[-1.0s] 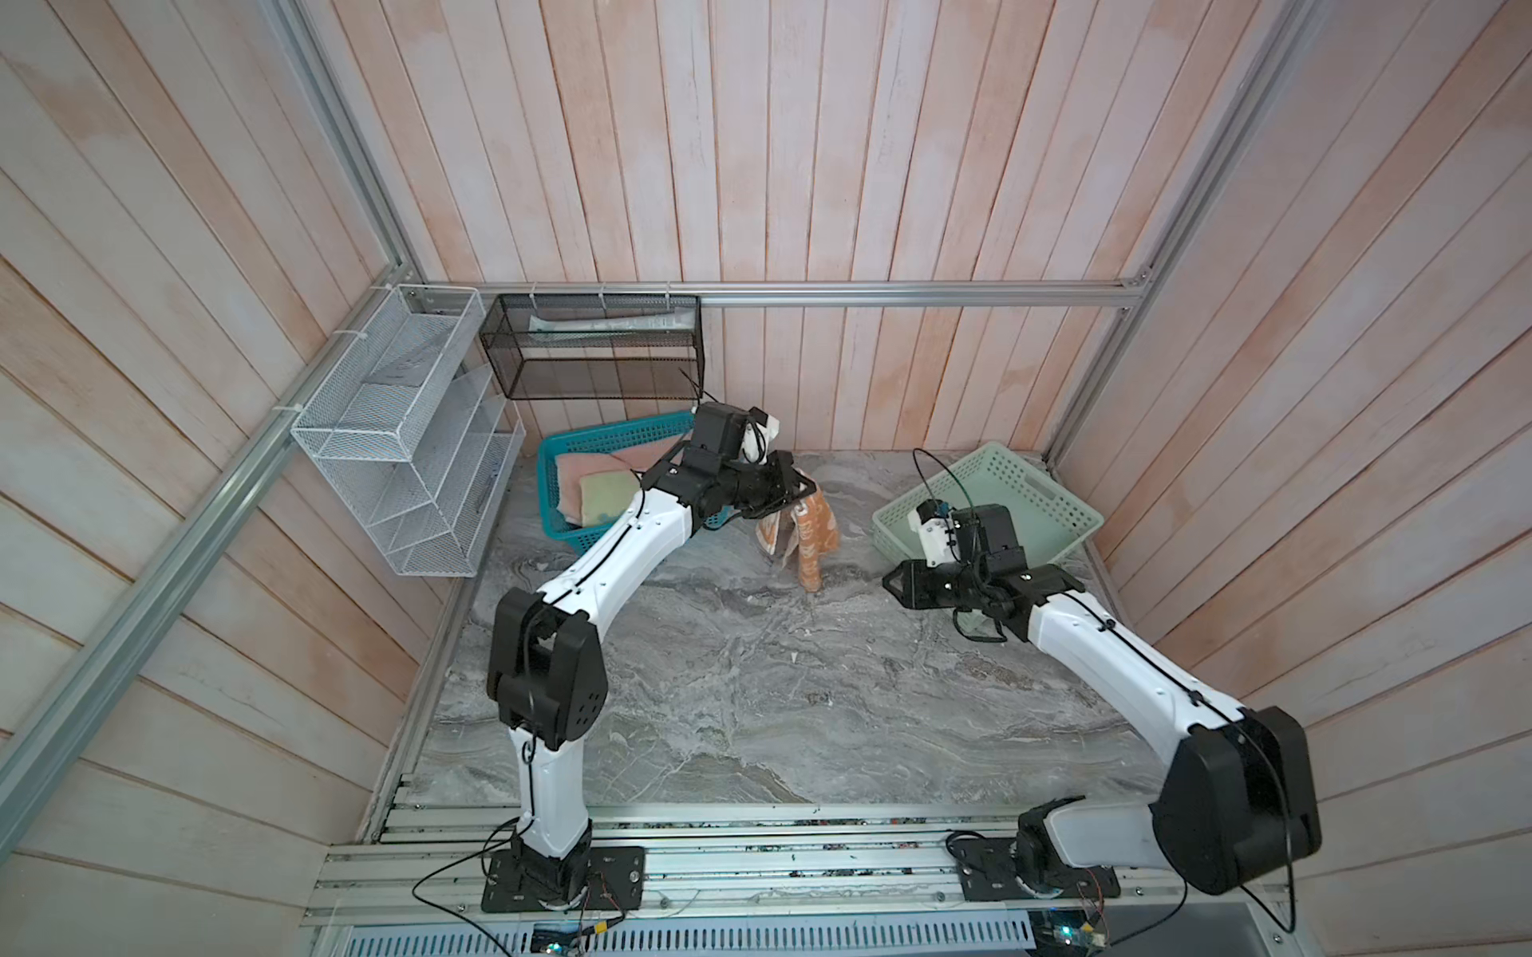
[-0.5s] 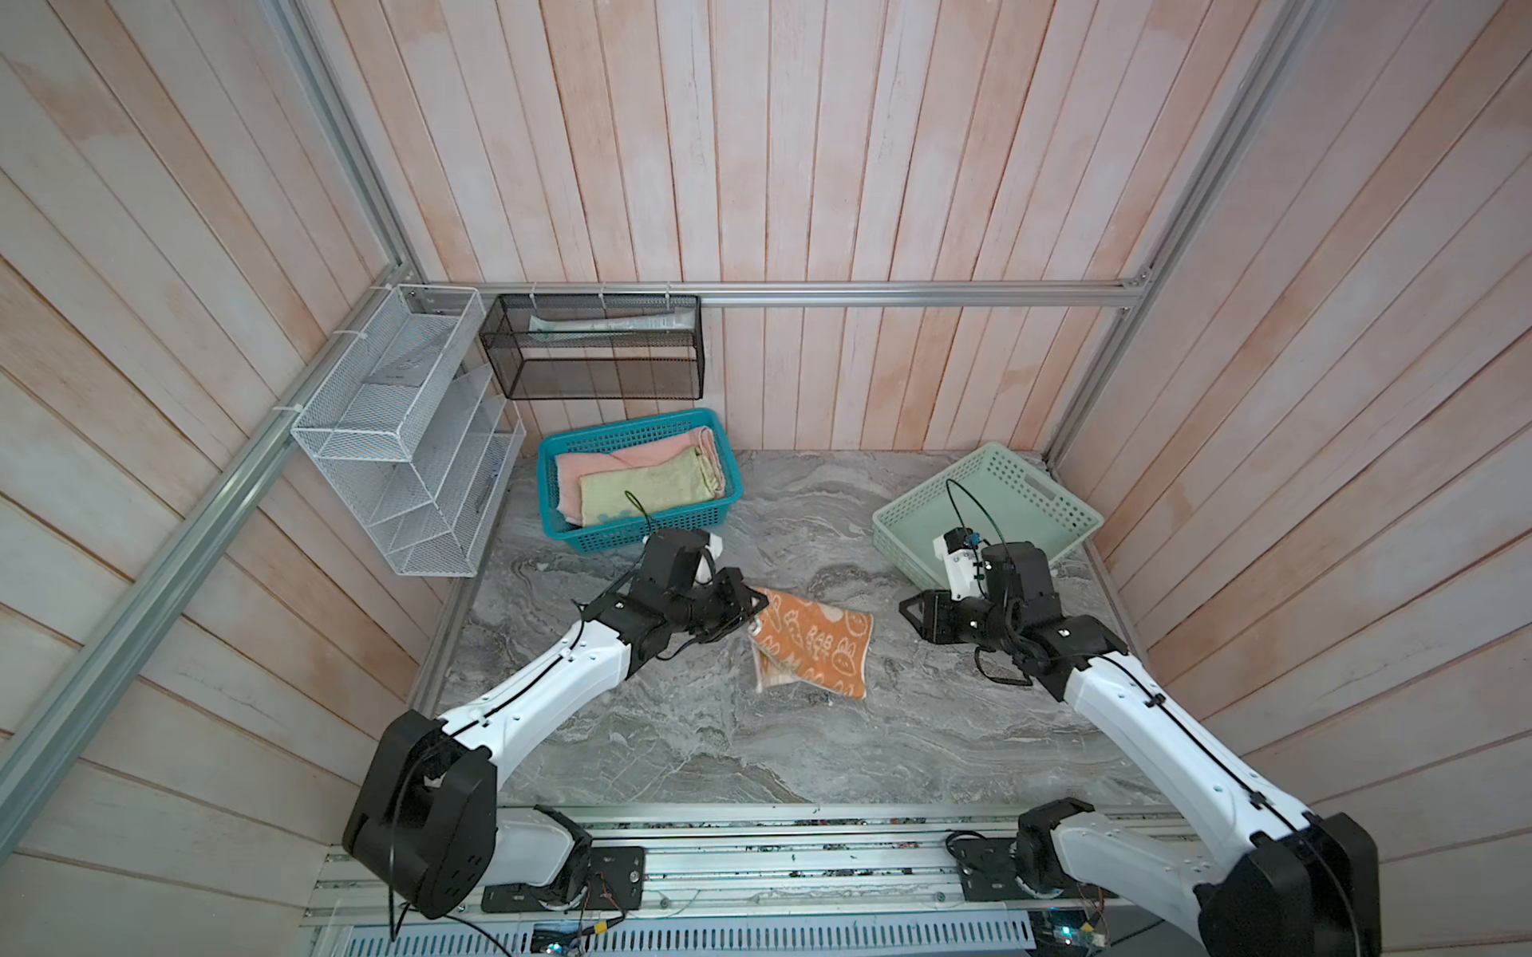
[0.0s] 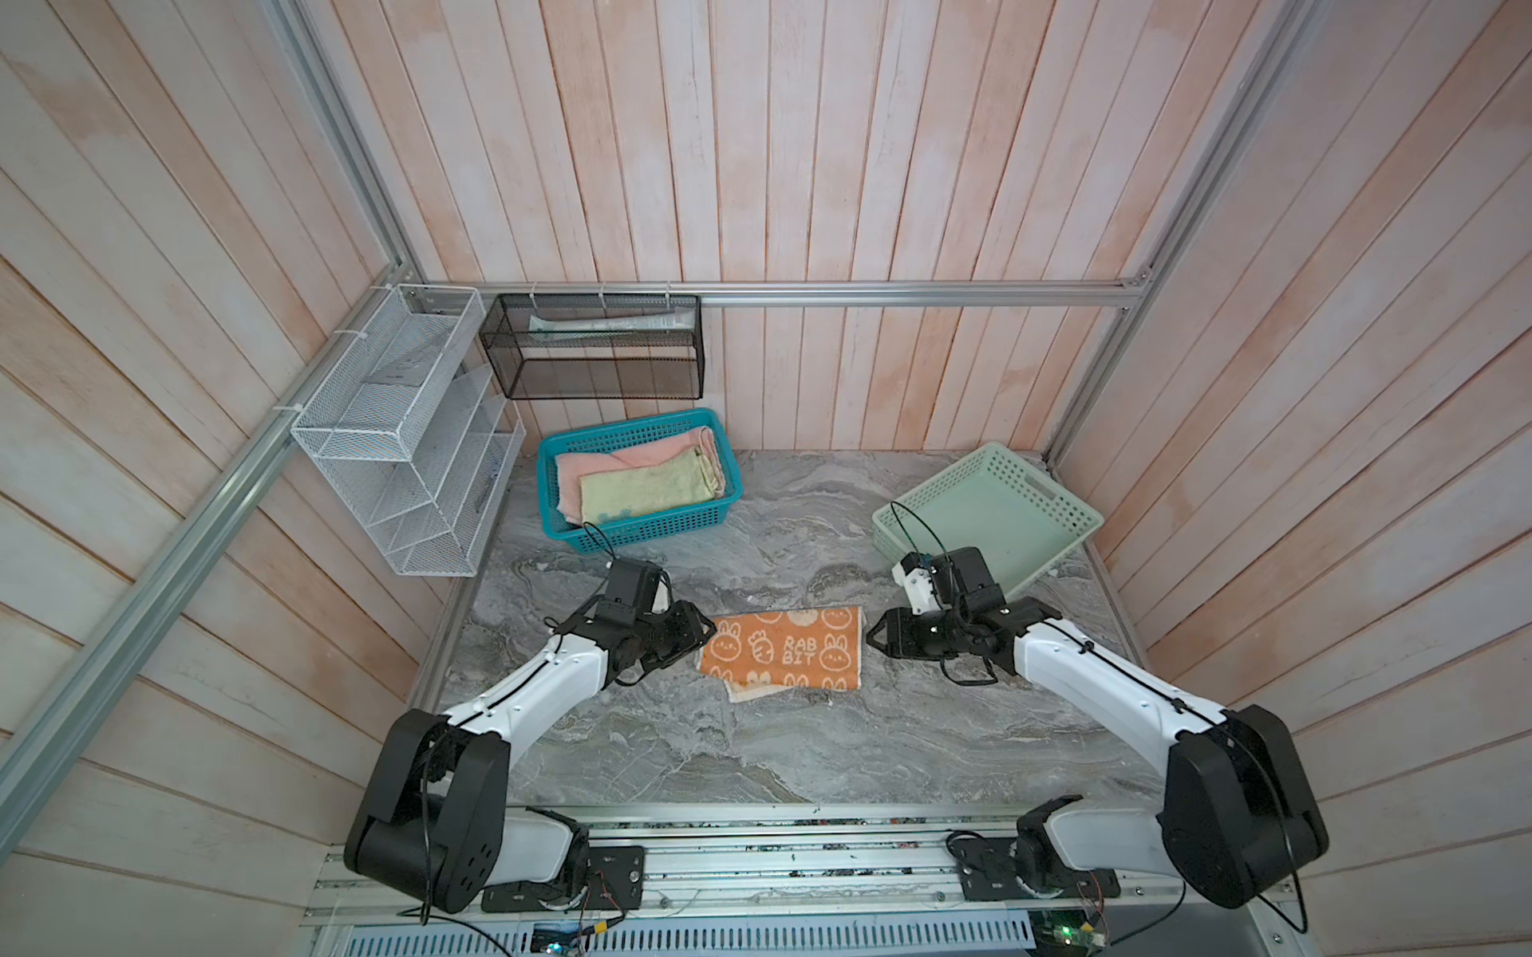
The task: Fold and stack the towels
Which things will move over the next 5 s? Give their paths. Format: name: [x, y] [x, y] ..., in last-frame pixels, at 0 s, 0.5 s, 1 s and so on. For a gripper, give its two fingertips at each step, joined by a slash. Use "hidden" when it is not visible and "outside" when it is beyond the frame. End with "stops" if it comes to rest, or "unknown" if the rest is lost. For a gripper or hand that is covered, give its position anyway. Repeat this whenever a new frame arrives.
robot's left gripper: [695, 641]/[715, 629] [702, 667]/[721, 655] [703, 681]/[722, 668] [708, 683]/[721, 673] [719, 668]/[719, 668] [708, 605]/[708, 605] [713, 603]/[713, 603] [711, 578]/[711, 578] [689, 659]/[702, 648] [694, 649]/[714, 634] [732, 648]/[737, 645]
robot's right gripper: [867, 638]/[887, 640] [843, 675]/[865, 678] [844, 670]/[855, 671] [843, 665]/[859, 666] [861, 660]/[861, 660] [906, 623]/[907, 623] [877, 604]/[878, 604] [858, 578]/[859, 578] [864, 676]/[882, 678] [855, 647]/[875, 647] [831, 654]/[844, 653]

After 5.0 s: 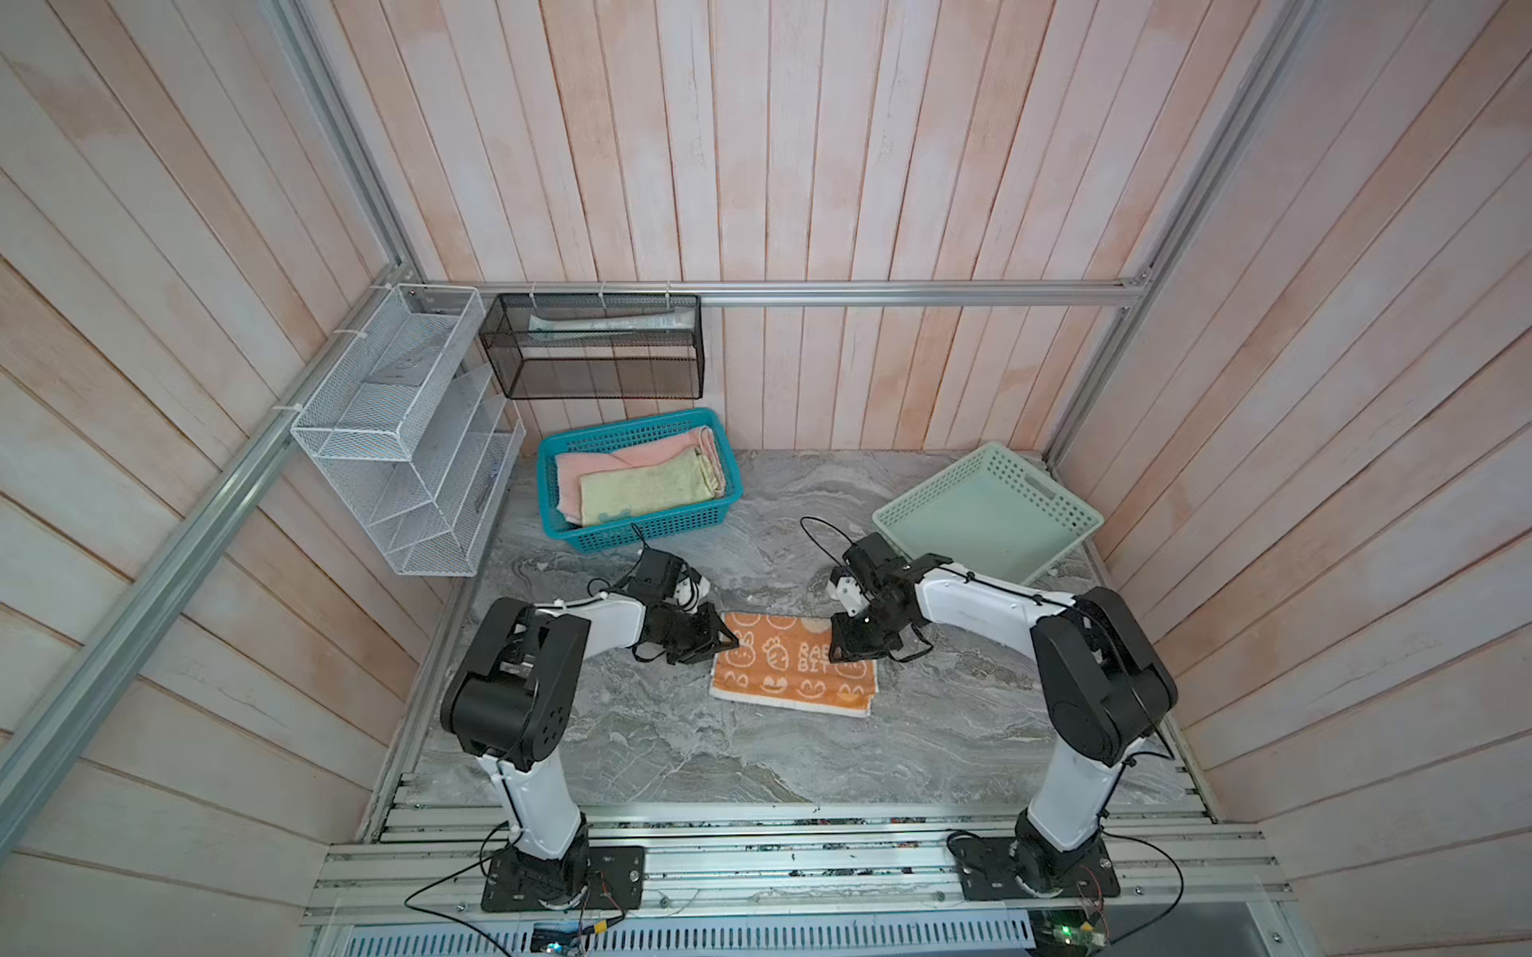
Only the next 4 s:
orange rabbit towel: [795, 665] [790, 590] [756, 493] [703, 453] [683, 452] [651, 474] stops
robot's left gripper: [729, 649]/[738, 644] [753, 559]/[753, 559] [725, 446]/[725, 446] [648, 430]/[648, 430] [625, 441]/[625, 441] [603, 472]/[604, 471] [583, 479]/[618, 452] [628, 521]/[670, 505] [593, 587]/[645, 580]
robot's right gripper: [831, 657]/[844, 655] [844, 609]/[855, 607] [855, 607]/[865, 607] [854, 605]/[863, 604] [853, 602]/[863, 601] [856, 599]/[866, 599] [881, 568]/[901, 565] [980, 571]/[1046, 579] [1001, 596]/[1062, 610]

